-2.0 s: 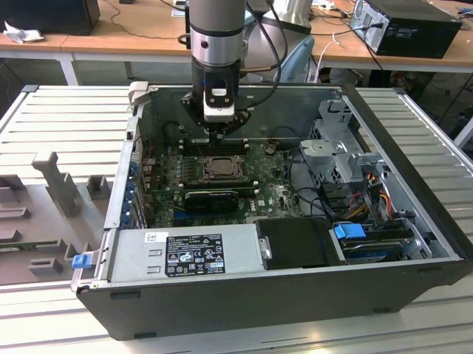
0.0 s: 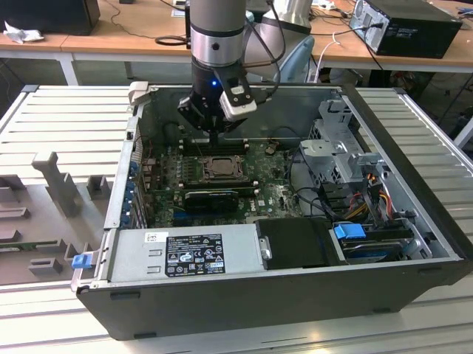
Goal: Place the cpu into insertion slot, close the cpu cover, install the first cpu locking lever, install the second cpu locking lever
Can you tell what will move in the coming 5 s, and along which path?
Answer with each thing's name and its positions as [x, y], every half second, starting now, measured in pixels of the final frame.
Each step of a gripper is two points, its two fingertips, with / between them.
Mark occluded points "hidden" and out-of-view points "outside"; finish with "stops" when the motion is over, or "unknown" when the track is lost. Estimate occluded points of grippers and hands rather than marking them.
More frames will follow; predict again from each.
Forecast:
gripper: [214, 147]/[213, 147] [213, 147]/[213, 147] [213, 147]/[213, 147] [213, 147]/[212, 147] [212, 147]/[212, 147] [206, 146]/[206, 146] [206, 147]/[206, 147] [206, 148]/[206, 148] [194, 148]/[194, 149] [187, 148]/[187, 148] [187, 144]/[186, 144]

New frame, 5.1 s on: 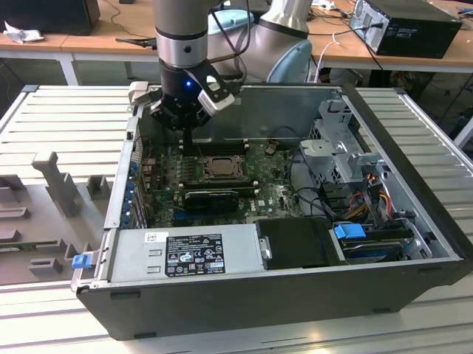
gripper: [187, 144]/[187, 144] [189, 143]/[188, 143] [191, 143]/[191, 143] [192, 144]/[191, 144] [188, 144]/[188, 144] [188, 143]/[187, 143] [188, 140]/[188, 140] [190, 140]/[190, 140] [193, 140]/[193, 140] [197, 140]/[196, 140] [200, 140]/[200, 140]

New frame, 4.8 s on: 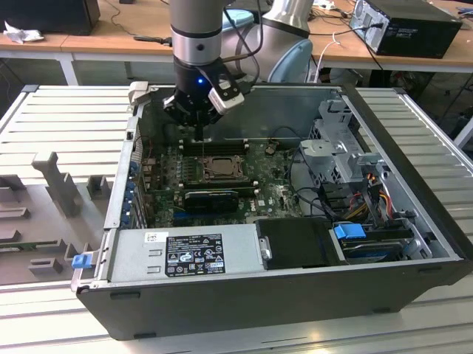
metal cpu locking lever: [203, 148] [214, 150] [219, 150] stops
gripper: [199, 140]/[199, 140] [203, 140]/[202, 140] [207, 140]/[206, 140] [211, 140]/[211, 140] [216, 138]/[216, 138] [218, 141]/[218, 142] [221, 146]/[221, 146] [222, 147]/[222, 147] [225, 148]/[224, 148] stops

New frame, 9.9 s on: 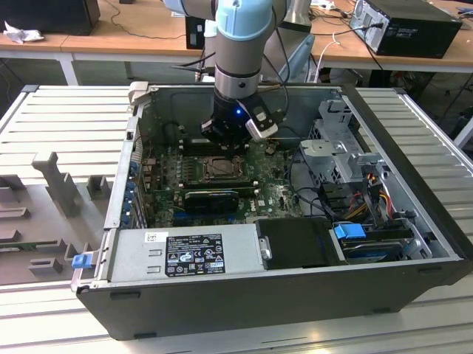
gripper: [229, 157]/[229, 157] [229, 155]/[229, 155] [229, 151]/[229, 151] [230, 152]/[229, 152] [230, 153]/[229, 153] [230, 154]/[230, 154] [230, 156]/[230, 156] [230, 157]/[230, 158] [231, 154]/[230, 154] [231, 149]/[231, 149] [232, 146]/[231, 146]

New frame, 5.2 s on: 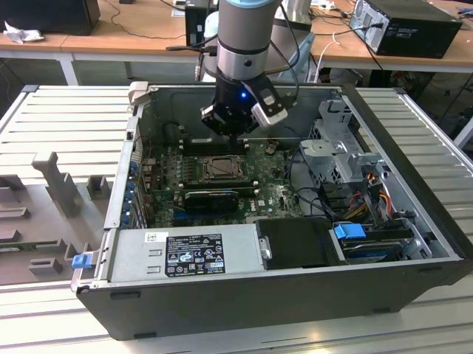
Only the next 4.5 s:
gripper: [232, 147]/[231, 147] [233, 157]/[233, 157] [234, 167]/[234, 167] [231, 169]/[231, 169] [228, 171]/[227, 171] [213, 176]/[212, 176] [211, 179]/[211, 179] [209, 180]/[208, 180] [204, 181]/[204, 181] [203, 182]/[203, 182]

